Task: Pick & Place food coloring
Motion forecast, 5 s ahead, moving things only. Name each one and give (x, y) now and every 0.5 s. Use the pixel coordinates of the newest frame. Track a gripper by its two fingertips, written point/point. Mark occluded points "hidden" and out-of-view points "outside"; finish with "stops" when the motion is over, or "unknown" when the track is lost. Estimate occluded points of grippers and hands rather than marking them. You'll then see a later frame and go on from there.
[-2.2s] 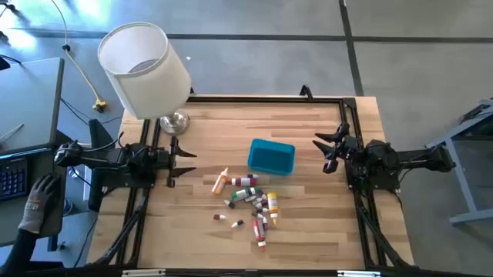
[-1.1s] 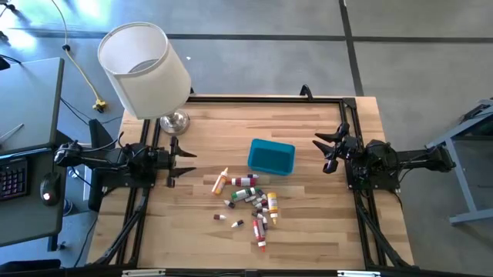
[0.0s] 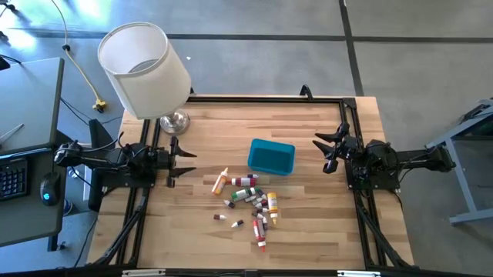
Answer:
robot's left gripper: (197, 158)/(196, 168) (197, 158)/(196, 168) (197, 158)/(196, 168) (195, 154)/(195, 165) (182, 140)/(185, 152) (189, 127)/(194, 133) (213, 144)/(218, 151) (222, 164)/(227, 170) (222, 168)/(228, 173) (228, 171)/(233, 176) (225, 172)/(230, 177)

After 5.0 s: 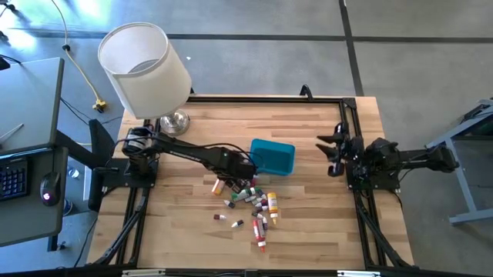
orange food coloring bottle: (220, 182) (220, 182) (218, 182) (215, 183) (215, 183) (214, 184) (214, 185) hidden hidden (255, 150) (275, 143)
robot's left gripper: (225, 172)/(230, 177) (224, 171)/(229, 176) (222, 172)/(227, 177) (221, 169)/(227, 174) (213, 173)/(220, 177) (212, 175)/(219, 178) (215, 178)/(220, 181) (228, 166)/(232, 169) (245, 139)/(250, 142) (254, 143)/(259, 146) (275, 135)/(279, 139)
robot's right gripper: (316, 144)/(316, 138) (290, 151)/(292, 143) (287, 152)/(289, 144) (288, 151)/(289, 143) (288, 151)/(289, 143) (288, 150)/(290, 142) (288, 150)/(290, 142) (290, 146)/(292, 139) (310, 139)/(312, 132) (311, 142)/(312, 135) (309, 146)/(310, 139)

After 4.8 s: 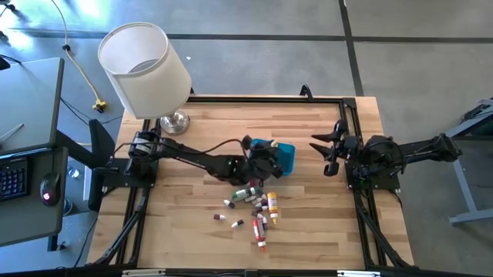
orange food coloring bottle: (271, 148) (282, 134) (259, 148) (257, 155) (257, 159) (254, 161) (251, 162) (251, 162) (252, 164) stops
robot's left gripper: (274, 141)/(278, 144) (285, 127)/(289, 132) (259, 134)/(262, 138) (263, 149)/(264, 154) (259, 149)/(261, 154) (255, 155)/(257, 160) (255, 156)/(257, 161) (254, 158)/(256, 163) stops
robot's right gripper: (309, 144)/(311, 137) (308, 151)/(308, 144) (307, 155)/(307, 149) (309, 152)/(309, 145) (309, 151)/(310, 144) (307, 156)/(307, 148) (289, 152)/(291, 145) (278, 151)/(280, 146) (267, 162)/(268, 157) (258, 167)/(258, 163) (258, 166)/(258, 162)

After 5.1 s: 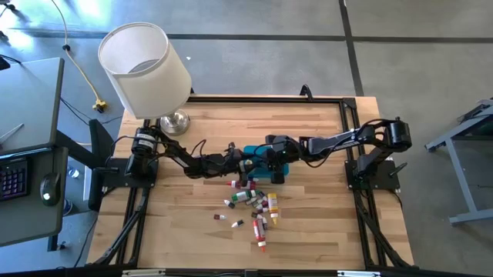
yellow food coloring bottle: (273, 207) (273, 207) (273, 207) (273, 207) (273, 207) (273, 207) (273, 207) (273, 207) (273, 207) (275, 206) (276, 192)
robot's left gripper: (257, 156)/(260, 164) (258, 153)/(261, 162) (254, 141)/(258, 151) (254, 141)/(257, 152) (254, 140)/(257, 151) (255, 144)/(257, 154) (255, 145)/(258, 156) (255, 145)/(258, 156) (257, 153)/(257, 164) stops
robot's right gripper: (258, 166)/(258, 162) (258, 166)/(258, 162) (257, 167)/(257, 164) (254, 173)/(254, 170) (265, 167)/(265, 163) (293, 209)/(289, 205) (287, 221)/(280, 214) (281, 219)/(273, 214) (277, 216)/(269, 214) (278, 214)/(271, 212) (275, 206)/(270, 203)

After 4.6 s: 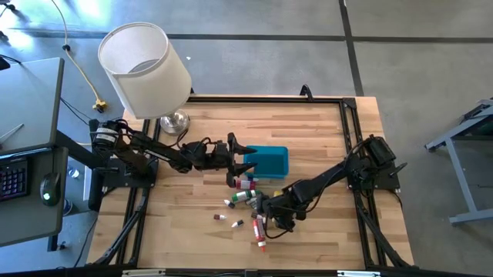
yellow food coloring bottle: (276, 205) (276, 189) (278, 166) (262, 156) (255, 157) (252, 158) stops
robot's right gripper: (277, 214)/(272, 212) (275, 202)/(270, 199) (275, 167)/(275, 160) (258, 154)/(259, 148) (247, 152)/(248, 147) (245, 154)/(246, 148) (244, 157)/(246, 148) (245, 151)/(247, 143) (274, 180)/(272, 173) (286, 240)/(279, 234) (273, 235)/(267, 228)

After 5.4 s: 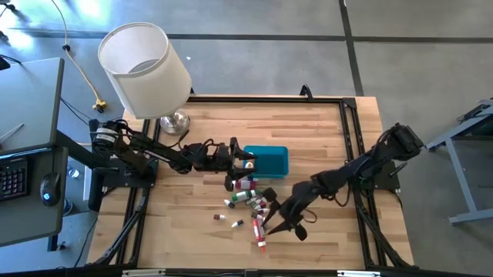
red food coloring bottle: (259, 235) (259, 235) (259, 235) (259, 235) (259, 235) (258, 233) (261, 216) (271, 182) (280, 149) stops
robot's left gripper: (258, 159)/(257, 170) (255, 155)/(253, 167) (253, 155)/(251, 166) (253, 154)/(251, 166) (252, 154)/(251, 166) (252, 154)/(251, 165) (251, 152)/(249, 164) (251, 152)/(249, 164) (257, 143)/(258, 156) (279, 144)/(281, 156) (272, 139)/(275, 152)
robot's right gripper: (268, 234)/(263, 227) (271, 240)/(262, 233) (271, 235)/(260, 231) (268, 237)/(258, 235) (265, 232)/(255, 230) (265, 231)/(258, 229) (263, 218)/(258, 214) (278, 176)/(275, 169) (281, 153)/(281, 146) stops

